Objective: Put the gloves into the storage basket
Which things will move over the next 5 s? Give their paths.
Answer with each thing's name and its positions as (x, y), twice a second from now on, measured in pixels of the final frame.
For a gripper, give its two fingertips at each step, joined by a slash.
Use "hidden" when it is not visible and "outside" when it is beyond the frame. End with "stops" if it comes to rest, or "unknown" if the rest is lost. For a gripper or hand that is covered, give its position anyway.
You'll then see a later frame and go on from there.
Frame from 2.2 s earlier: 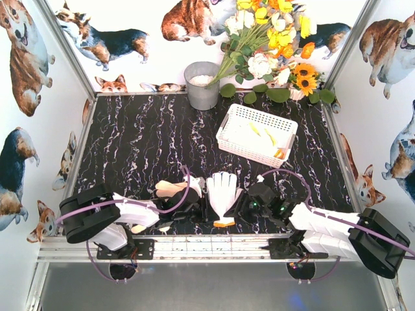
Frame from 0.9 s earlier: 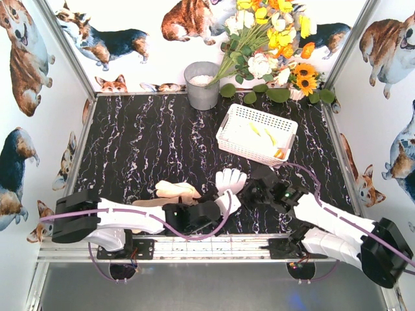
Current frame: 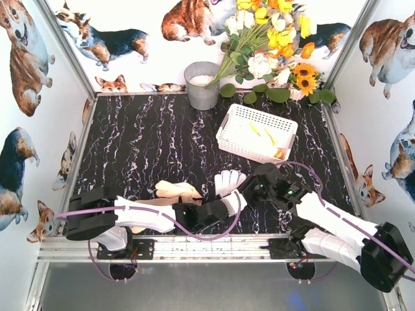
white glove with orange cuff: (230, 193) (233, 193) (234, 194) (235, 195) (236, 199) (236, 201) (239, 194) (242, 187) (244, 176) (245, 157) (245, 145)
robot's left gripper: (226, 206)/(226, 207) (232, 203)/(232, 203) (234, 206)/(234, 207) (235, 209)/(235, 209) (224, 197)/(240, 215) (189, 163)/(209, 172) (146, 145)/(167, 145) (128, 144)/(151, 144) stops
robot's right gripper: (227, 196)/(232, 203) (230, 190)/(239, 204) (232, 194)/(241, 206) (235, 198)/(237, 200) (238, 201)/(238, 201) (240, 204)/(240, 204) (235, 196)/(235, 196) (241, 190)/(241, 190) (246, 178)/(246, 178) (246, 161)/(247, 160) (251, 143)/(251, 143)

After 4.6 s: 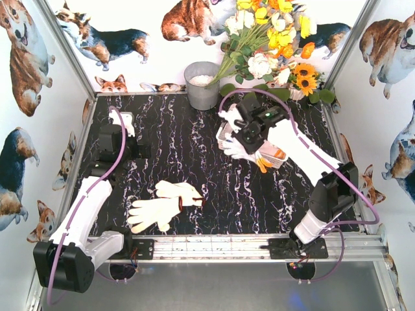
white glove with orange cuff: (246, 152) (245, 143) (244, 135) (245, 135) (246, 136) (247, 136) (248, 137) (249, 137) (250, 137) stops
robot's right gripper: (248, 152)/(249, 151) (251, 140)/(251, 140) (248, 135)/(249, 135) (248, 134)/(249, 134) (245, 138)/(246, 138) (249, 139)/(249, 139) (251, 140)/(251, 140) (253, 141)/(255, 140) (251, 143)/(258, 140) (254, 142)/(265, 140) (261, 143)/(264, 143)

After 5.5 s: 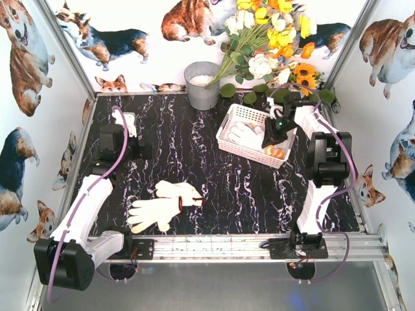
robot's right gripper: (263, 146)/(264, 146) (265, 148)/(269, 147) (269, 138)/(276, 137) (267, 148)/(270, 148) (267, 150)/(273, 150) (248, 135)/(260, 133) (245, 131)/(256, 129) (246, 130)/(247, 129) (244, 127)/(244, 127) (247, 129)/(249, 129) (249, 126)/(258, 124)

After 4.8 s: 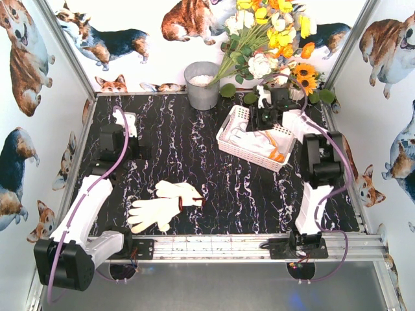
robot's left gripper: (128, 145)/(151, 147) (127, 141)/(149, 142) (113, 133)/(137, 130) (108, 133)/(133, 129) (106, 136)/(132, 131) (103, 140)/(129, 135) (103, 143)/(129, 137) (104, 145)/(129, 139) (104, 147)/(129, 141) (105, 149)/(130, 143) (107, 151)/(131, 145)
robot's right gripper: (247, 129)/(254, 128) (251, 131)/(261, 130) (247, 122)/(254, 122) (243, 126)/(246, 126) (242, 133)/(245, 133) (241, 137)/(243, 137) (236, 134)/(245, 133) (235, 133)/(243, 131) (237, 134)/(238, 134) (236, 133)/(237, 133) (236, 132)/(243, 131)

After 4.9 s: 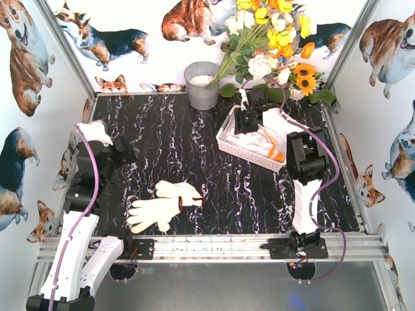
robot's left gripper: (107, 151)/(131, 145) (108, 147)/(132, 140) (110, 149)/(133, 141) (111, 148)/(134, 140) (111, 147)/(134, 139) (112, 148)/(135, 139) (113, 148)/(136, 139) (113, 147)/(136, 138) stops
robot's right gripper: (236, 132)/(242, 132) (246, 125)/(256, 125) (266, 146)/(277, 149) (268, 149)/(278, 152) (264, 150)/(273, 153) (261, 145)/(267, 146) (263, 148)/(271, 150) (263, 150)/(271, 152) (263, 152)/(269, 154) (263, 149)/(265, 150) (268, 143)/(270, 144)

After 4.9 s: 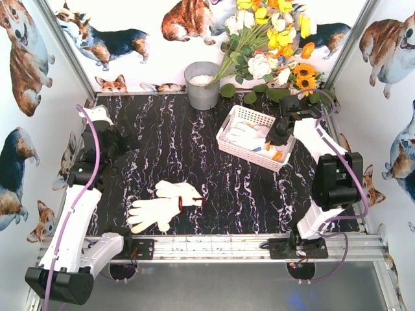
cream glove with dark red cuff: (180, 193) (180, 193) (180, 193) (180, 193) (180, 193) (180, 193) (180, 193) (181, 193) (187, 189) (198, 187) (206, 187)
robot's left gripper: (112, 144)/(135, 135) (112, 144)/(135, 136) (111, 143)/(134, 136) (110, 143)/(134, 136) (112, 144)/(136, 136) (135, 163)/(154, 153) (163, 187)/(177, 173) (170, 190)/(177, 183) (181, 176)/(181, 176) (201, 176)/(205, 175) (187, 181)/(200, 177)
robot's right gripper: (267, 142)/(269, 143) (268, 149)/(270, 150) (270, 154)/(272, 155) (269, 152)/(276, 157) (273, 146)/(276, 148) (269, 152)/(273, 153) (264, 146)/(271, 148) (259, 155)/(267, 157) (245, 166)/(253, 167) (226, 180)/(234, 183) (218, 184)/(226, 187)

